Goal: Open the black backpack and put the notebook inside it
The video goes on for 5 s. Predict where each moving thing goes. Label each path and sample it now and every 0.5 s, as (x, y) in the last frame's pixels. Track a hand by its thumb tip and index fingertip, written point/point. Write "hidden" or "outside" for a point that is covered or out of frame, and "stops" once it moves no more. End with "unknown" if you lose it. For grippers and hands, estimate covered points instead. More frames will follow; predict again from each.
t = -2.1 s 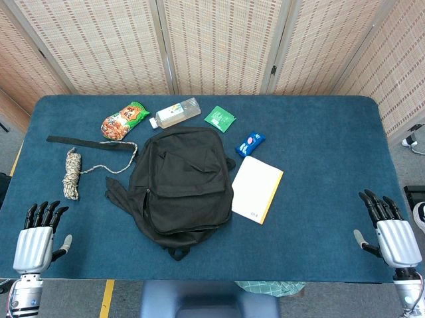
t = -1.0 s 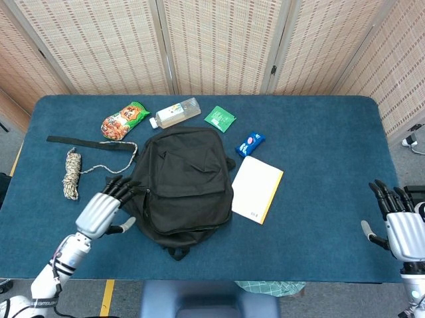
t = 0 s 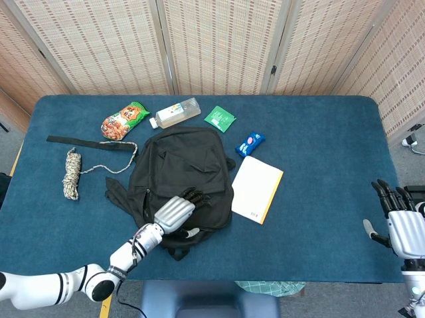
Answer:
left robot hand: (198, 230)/(211, 203) (199, 231)/(211, 206) (197, 232)/(210, 215) (197, 230)/(209, 210) (198, 229)/(207, 210) (199, 229)/(205, 212) (192, 213)/(193, 197) (174, 189)/(173, 177) (166, 172)/(163, 158) (164, 175)/(162, 161) (164, 176)/(162, 162)
right robot hand: (365, 220)/(372, 182) (365, 221)/(373, 183) (368, 223)/(376, 185) (370, 224)/(379, 187) (371, 225)/(382, 188) (373, 226)/(383, 189) (369, 224)/(379, 187) (352, 223)/(356, 186) (298, 217)/(288, 185) (272, 215)/(256, 188) (266, 217)/(249, 192)

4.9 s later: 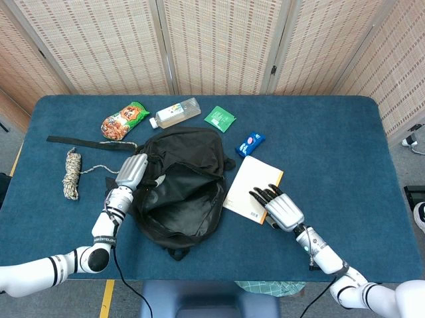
white notebook with yellow spine: (254, 189) (254, 189) (253, 187) (250, 181) (246, 169) (242, 162) (243, 161) (249, 174) (240, 191) (199, 202) (174, 210)
blue snack packet: (250, 144) (250, 144) (250, 144) (250, 144) (247, 138) (246, 135) stops
right robot hand: (266, 217)/(250, 192) (263, 215)/(247, 193) (260, 213)/(244, 191) (253, 207)/(242, 191) (247, 196)/(239, 183) (240, 189)/(234, 177) (240, 186)/(234, 176) (246, 189)/(241, 181) (246, 200)/(241, 192) (207, 212)/(202, 204) (180, 220)/(173, 213)

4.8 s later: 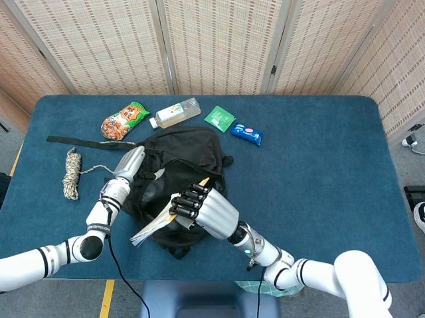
black backpack: (175, 187) (175, 187) (175, 187) (175, 185) (175, 183) (175, 181) stops
white notebook with yellow spine: (171, 211) (178, 209) (184, 207) (188, 197) (189, 190) (190, 184) (190, 180) (188, 180) (188, 181) hidden hidden
left robot hand: (163, 170)/(161, 157) (162, 170)/(159, 157) (160, 171)/(158, 157) (160, 173)/(158, 158) (159, 174)/(157, 159) (157, 175)/(156, 159) (154, 174)/(153, 158) (153, 178)/(151, 161) (160, 189)/(158, 164) (157, 195)/(155, 155) (137, 184)/(131, 146)
right robot hand: (177, 218)/(170, 210) (184, 221)/(177, 217) (189, 223)/(183, 222) (189, 215)/(183, 213) (186, 210)/(180, 208) (183, 205)/(176, 202) (178, 206)/(166, 196) (179, 210)/(167, 197) (209, 208)/(195, 187) (258, 204)/(241, 175) (286, 200)/(273, 166)

